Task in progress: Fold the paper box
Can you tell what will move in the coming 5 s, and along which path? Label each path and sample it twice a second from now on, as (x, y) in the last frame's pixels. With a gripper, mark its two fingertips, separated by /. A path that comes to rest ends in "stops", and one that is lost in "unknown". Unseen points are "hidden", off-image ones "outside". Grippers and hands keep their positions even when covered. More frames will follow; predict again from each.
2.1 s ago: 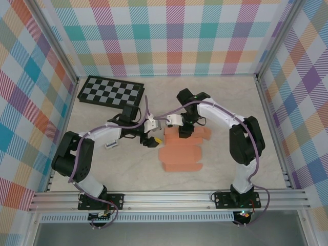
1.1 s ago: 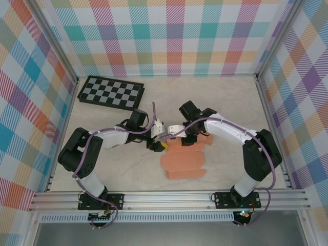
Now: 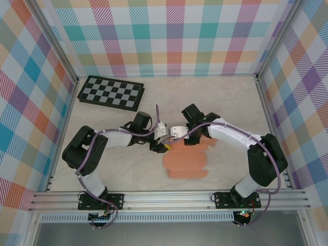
orange paper box: (187, 154) (188, 155) (188, 156) (190, 157) (192, 156) (193, 149) (191, 133) (188, 122) (188, 123) (189, 125) (189, 126)
robot's left gripper: (170, 138)/(171, 148) (172, 138)/(172, 149) (176, 138)/(176, 149) (179, 141)/(179, 148) (181, 140)/(181, 147) (179, 134)/(180, 140) (167, 117)/(170, 122) (166, 117)/(169, 121) (167, 117)/(170, 121) (168, 119)/(171, 123) (169, 119)/(171, 123)
robot's right gripper: (185, 142)/(184, 136) (186, 143)/(185, 137) (187, 144)/(187, 138) (190, 144)/(190, 138) (191, 144)/(191, 137) (192, 136)/(195, 123) (216, 114)/(227, 112) (207, 114)/(210, 118) (202, 115)/(206, 118) (201, 114)/(204, 115) (196, 115)/(198, 116)

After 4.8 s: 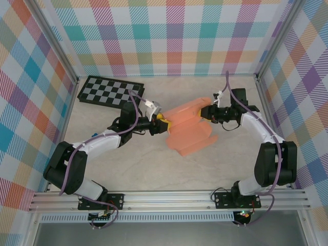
orange paper box: (189, 126) (189, 127) (188, 129) (189, 126) (190, 125) (190, 129) (190, 130) (189, 132) (189, 134) (188, 136) (190, 139)
robot's left gripper: (168, 119)/(171, 123) (169, 119)/(172, 124) (168, 120)/(172, 124) (169, 118)/(172, 122) (171, 116)/(174, 121) (171, 118)/(174, 123) (172, 118)/(174, 124) (173, 120)/(175, 126) (173, 120)/(175, 126) (173, 124)/(175, 130) (176, 123)/(178, 128)
robot's right gripper: (198, 115)/(200, 116) (193, 117)/(195, 118) (190, 125)/(192, 125) (194, 127)/(197, 126) (219, 116)/(222, 115) (219, 98)/(220, 98) (211, 109)/(211, 109) (212, 104)/(213, 104) (207, 112)/(207, 112) (205, 114)/(208, 115) (208, 127)/(213, 119)

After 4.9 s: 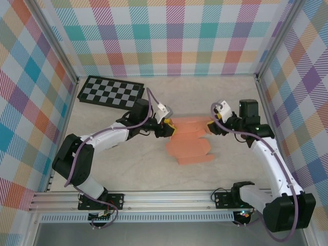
orange paper box: (189, 139) (192, 139) (192, 138) (193, 136) (194, 134) (193, 133) (193, 133) (191, 133) (188, 134) (187, 135) (186, 136)
robot's left gripper: (174, 125)/(177, 130) (176, 126)/(178, 130) (176, 126)/(179, 129) (177, 122)/(180, 126) (177, 121)/(180, 125) (175, 120)/(177, 124) stops
robot's right gripper: (208, 123)/(215, 117) (210, 123)/(214, 115) (206, 122)/(207, 120) (202, 123)/(205, 118) (203, 125)/(208, 119) (232, 115)/(239, 112) (216, 120)/(223, 115) (208, 127)/(212, 120) (206, 127)/(210, 120) (205, 128)/(208, 120) (204, 130)/(207, 122)

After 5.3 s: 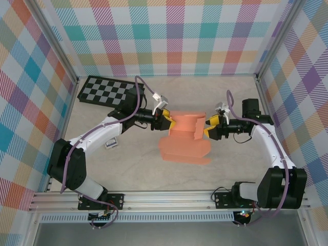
orange paper box: (186, 137) (185, 138) (185, 138) (186, 137) (185, 136) (183, 136) (180, 133) (179, 130) stops
robot's left gripper: (175, 119)/(176, 124) (175, 119)/(176, 124) (173, 120)/(175, 125) (173, 120)/(174, 125) (172, 120)/(174, 125) (169, 119)/(171, 123) (165, 115)/(167, 120) (165, 114)/(167, 119) (163, 114)/(166, 118) stops
robot's right gripper: (203, 131)/(205, 123) (203, 133)/(205, 124) (202, 134)/(204, 126) (202, 133)/(205, 125) (201, 132)/(203, 125) (204, 129)/(209, 121) (203, 127)/(207, 119) (191, 123)/(194, 117) (184, 119)/(190, 113) (178, 116)/(184, 112) (178, 119)/(186, 112)

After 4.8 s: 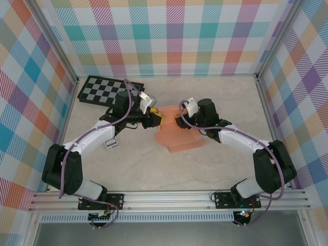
orange paper box: (177, 128) (178, 130) (178, 132) (179, 132) (179, 132) (178, 131) (178, 128) (179, 127) (193, 129) (202, 138) (195, 145)
robot's left gripper: (162, 114)/(165, 118) (163, 116)/(166, 120) (163, 117)/(165, 121) (162, 116)/(165, 120) (163, 116)/(165, 120) (162, 115)/(165, 119) (162, 113)/(165, 118) (162, 113)/(165, 117) (159, 113)/(168, 122) (142, 115)/(155, 115) (137, 123)/(151, 121)
robot's right gripper: (176, 118)/(183, 112) (185, 122)/(190, 113) (194, 125)/(198, 113) (203, 120)/(208, 113) (195, 123)/(200, 115) (189, 119)/(192, 114) (184, 114)/(188, 111) (184, 112)/(186, 110) (195, 110)/(196, 109) (193, 128)/(193, 126) (187, 139)/(185, 137)

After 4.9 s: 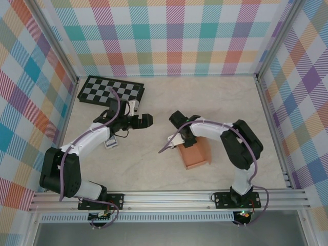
orange paper box: (195, 146) (193, 140) (193, 141) (193, 141) (193, 141) (193, 141) (195, 139) (198, 137) (199, 137) (199, 136) (197, 134)
robot's left gripper: (137, 122)/(151, 121) (135, 127)/(150, 125) (136, 127)/(151, 125) (144, 126)/(156, 125) (157, 120)/(168, 121) (157, 122)/(168, 122) (157, 123)/(168, 122) (157, 124)/(168, 123) (160, 128)/(170, 129) (160, 132)/(169, 139) (165, 130)/(173, 138)
robot's right gripper: (187, 141)/(186, 138) (184, 135)/(182, 130) (184, 137)/(181, 129) (175, 131)/(173, 119) (176, 136)/(194, 142) (178, 160)/(189, 172) (188, 159)/(195, 169) (197, 151)/(203, 161) (197, 137)/(210, 143) (209, 150)/(218, 155) (209, 147)/(214, 148)

